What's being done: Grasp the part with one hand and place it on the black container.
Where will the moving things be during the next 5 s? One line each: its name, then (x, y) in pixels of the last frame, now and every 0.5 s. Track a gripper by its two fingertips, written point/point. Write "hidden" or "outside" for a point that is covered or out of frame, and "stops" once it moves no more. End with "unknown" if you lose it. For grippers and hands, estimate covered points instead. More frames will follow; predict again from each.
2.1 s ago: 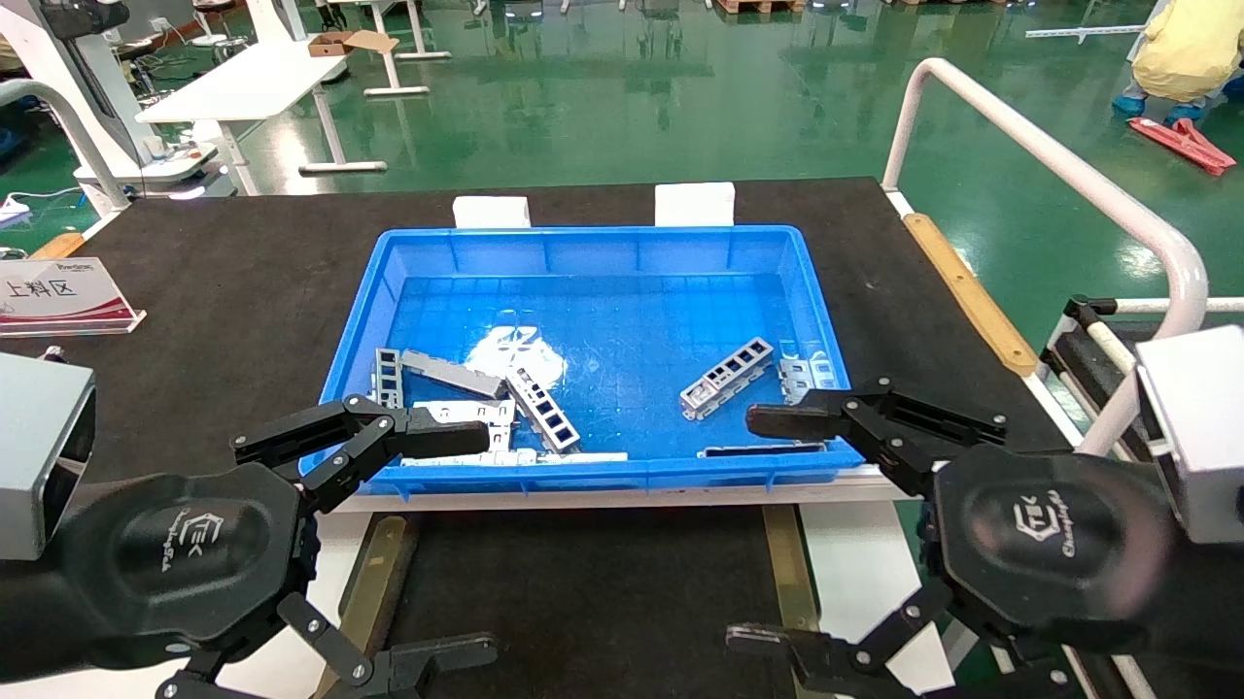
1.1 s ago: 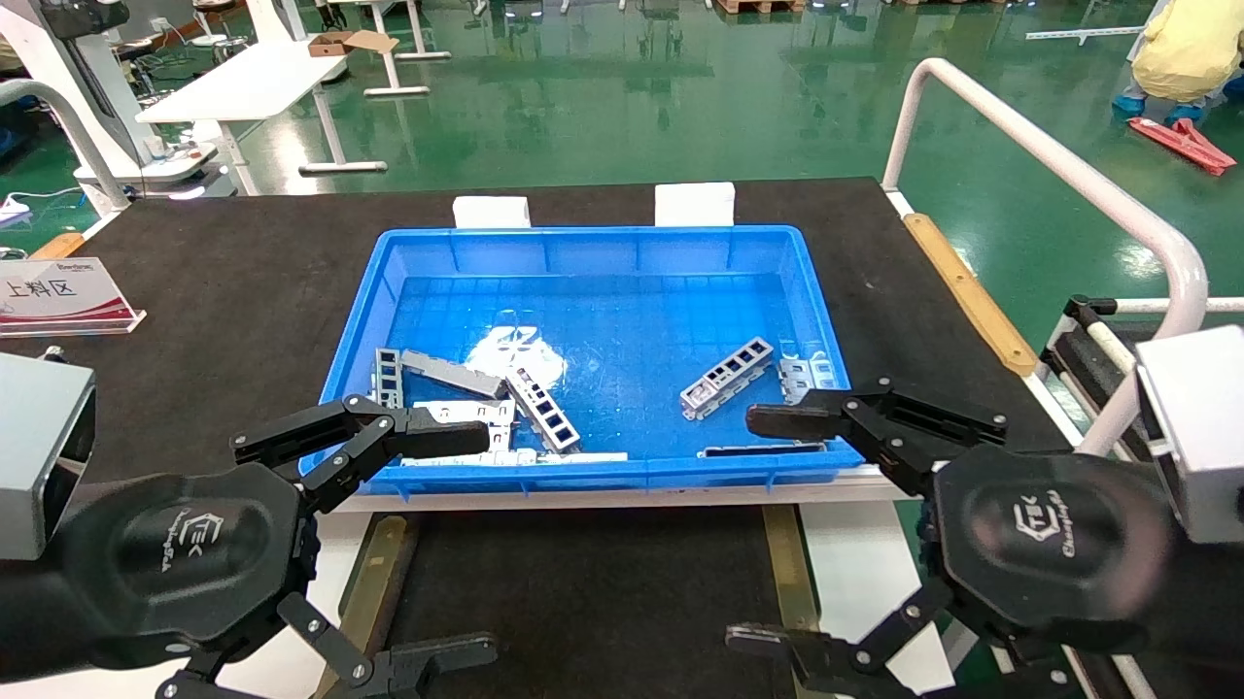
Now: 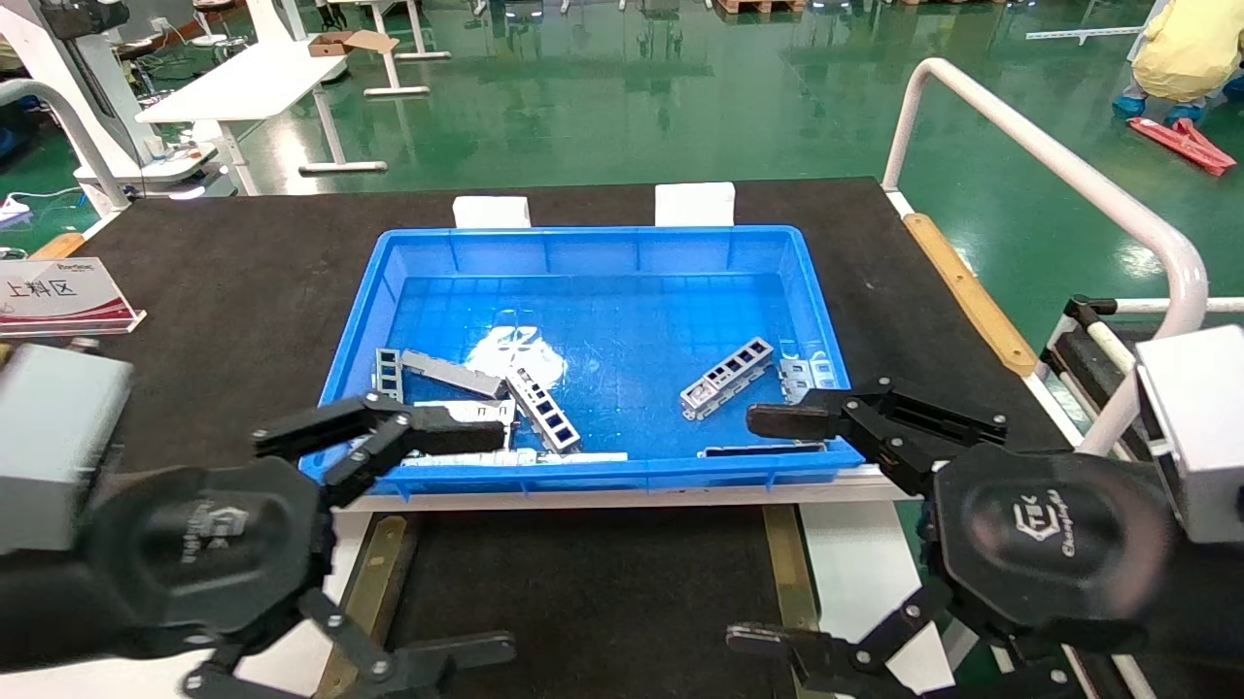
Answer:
robot's left gripper: (496, 621)/(491, 454) (632, 520)/(609, 393) (706, 410)/(668, 325) (736, 359)/(692, 291) (746, 369)/(700, 305) (757, 391)/(709, 330) (749, 400)/(699, 343) (732, 410)/(682, 357) (721, 415)/(672, 364) (714, 416)/(665, 366) (707, 418)/(658, 368)

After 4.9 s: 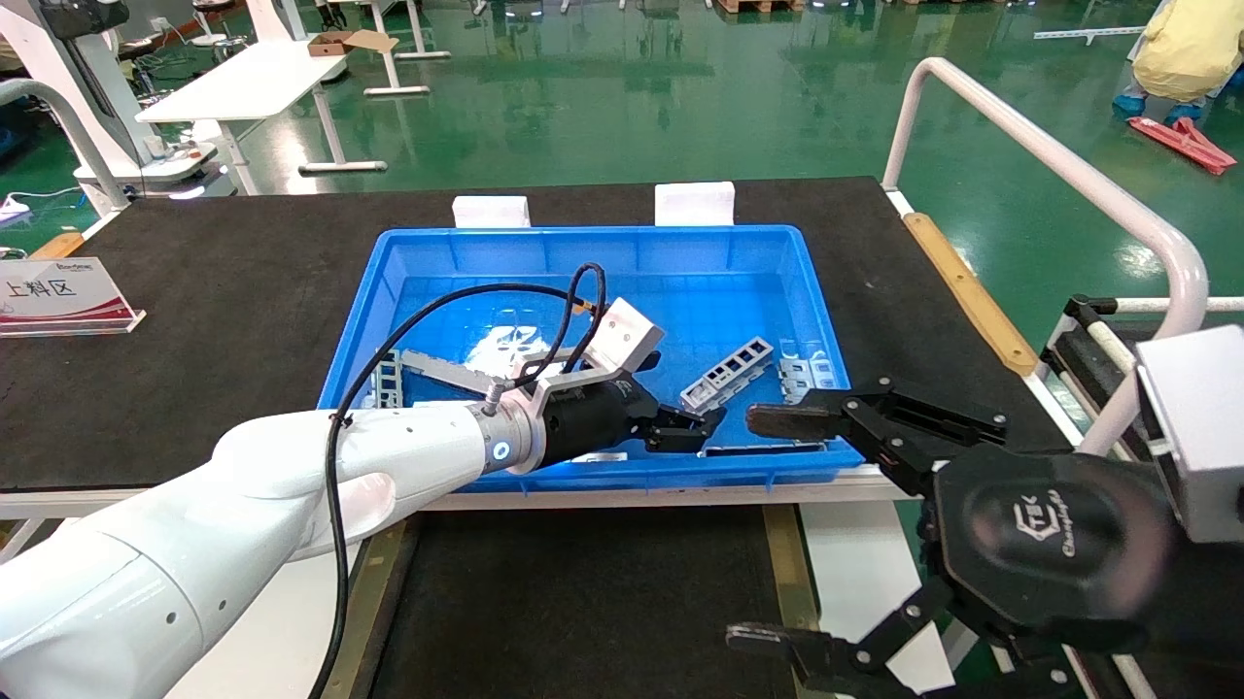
grey slotted metal bracket: (727, 379) (727, 379) (727, 379) (728, 380) (734, 368) (759, 331) (778, 301) (748, 278) (760, 272) (818, 319) (800, 405)
robot's left gripper: (708, 417)/(658, 367) (710, 426)/(661, 377) (708, 425)/(667, 385) (702, 418)/(681, 398) (703, 403)/(692, 393) (724, 362)/(713, 352) (742, 333)/(731, 322) (704, 311)/(693, 302) (727, 302)/(715, 293) (766, 356)/(755, 343) (738, 438)/(729, 422)
robot's right gripper: (746, 639)/(746, 417) (744, 635)/(744, 419) (728, 610)/(731, 434) (708, 557)/(710, 472) (703, 524)/(704, 501) stops

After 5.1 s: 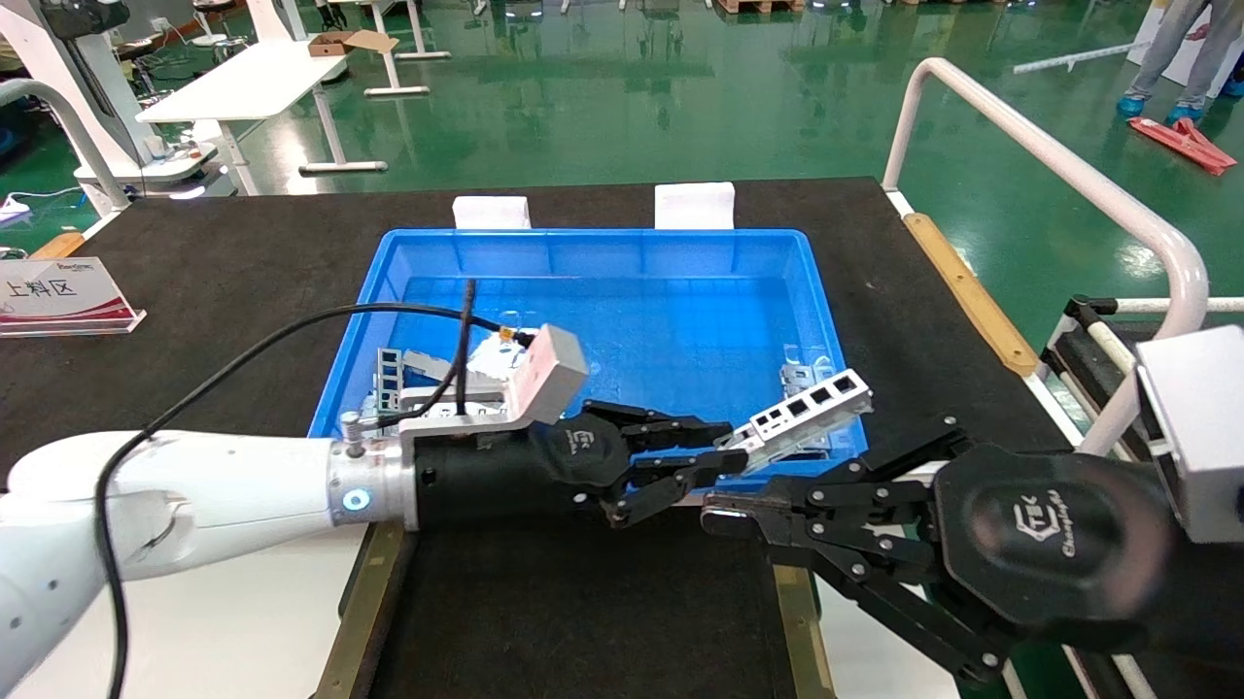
grey slotted metal bracket: (793, 423) (793, 534) (738, 590) (683, 647) (638, 631) (604, 602) (601, 598) (605, 600) (611, 603) stops
robot's left gripper: (732, 453)/(724, 437) (712, 559)/(705, 540) outside/(665, 684) outside (612, 681)/(600, 674) (584, 644)/(572, 642) (592, 633)/(579, 633) (598, 641)/(585, 642) (598, 646)/(585, 646) (614, 639)/(592, 637) (641, 663)/(595, 640)
robot's right gripper: (703, 517)/(703, 507) (703, 518)/(703, 507) (703, 518)/(703, 507) (703, 518)/(703, 507) (703, 518)/(703, 507) (703, 518)/(703, 507) (703, 518)/(703, 507) (703, 518)/(703, 507) (703, 518)/(703, 506) (704, 536)/(706, 489) (716, 583)/(719, 452)

